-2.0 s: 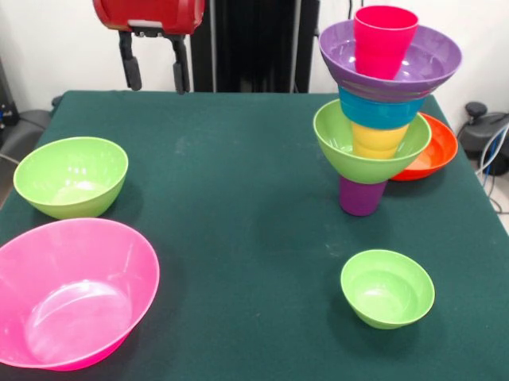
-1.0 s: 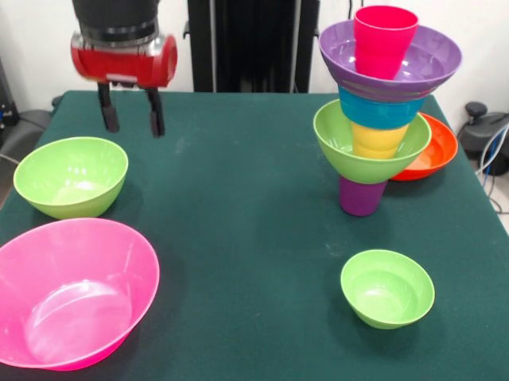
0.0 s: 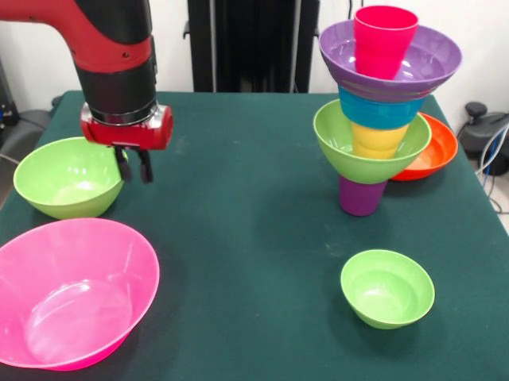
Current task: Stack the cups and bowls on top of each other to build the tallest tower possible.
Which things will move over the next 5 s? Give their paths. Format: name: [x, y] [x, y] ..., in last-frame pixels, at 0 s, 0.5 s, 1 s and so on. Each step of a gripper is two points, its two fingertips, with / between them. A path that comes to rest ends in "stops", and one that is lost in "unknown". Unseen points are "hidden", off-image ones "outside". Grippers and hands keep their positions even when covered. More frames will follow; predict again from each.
large green bowl: [71, 177] [71, 177] [71, 177] [71, 177] [73, 177] [93, 172] [86, 174] [72, 157] [73, 148] [113, 175] [89, 185]
gripper: [154, 182]/[126, 179] [138, 186]/[138, 186] [148, 189]/[119, 186] [139, 179]/[110, 176] [135, 172]/[107, 169] [154, 191]/[140, 190] [147, 192]/[144, 192] [134, 174]/[134, 174] [127, 124]/[127, 124] [146, 137]/[116, 132] [150, 150]/[121, 145]

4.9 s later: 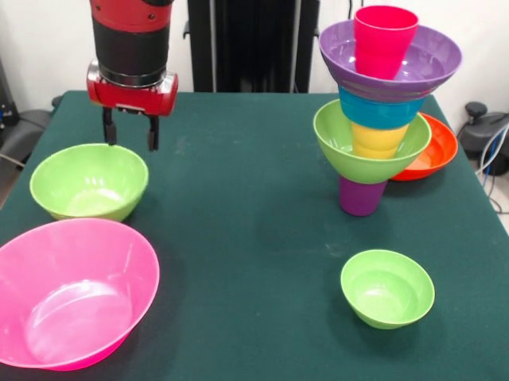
large green bowl: [89, 184] [88, 186] [102, 187] [103, 173] [84, 172] [60, 181] [44, 133] [46, 113] [71, 111] [90, 91] [86, 31]
gripper: [150, 149]/[121, 145] [156, 167]/[127, 163] [177, 187]/[150, 184] [164, 194]/[138, 191] [144, 195]/[130, 192] [121, 190]/[116, 189] [98, 138]/[98, 138] [98, 109]/[98, 109] [129, 113]/[129, 113] [159, 90]/[159, 90] [161, 38]/[161, 38]

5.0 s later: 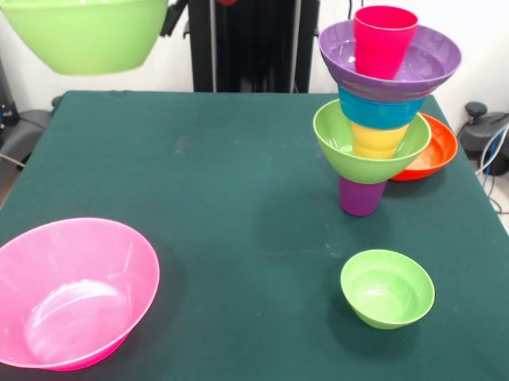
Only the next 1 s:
large green bowl: [85, 25] [82, 0] [106, 0]
gripper: [160, 34]/[160, 34] [159, 1]/[159, 1] outside

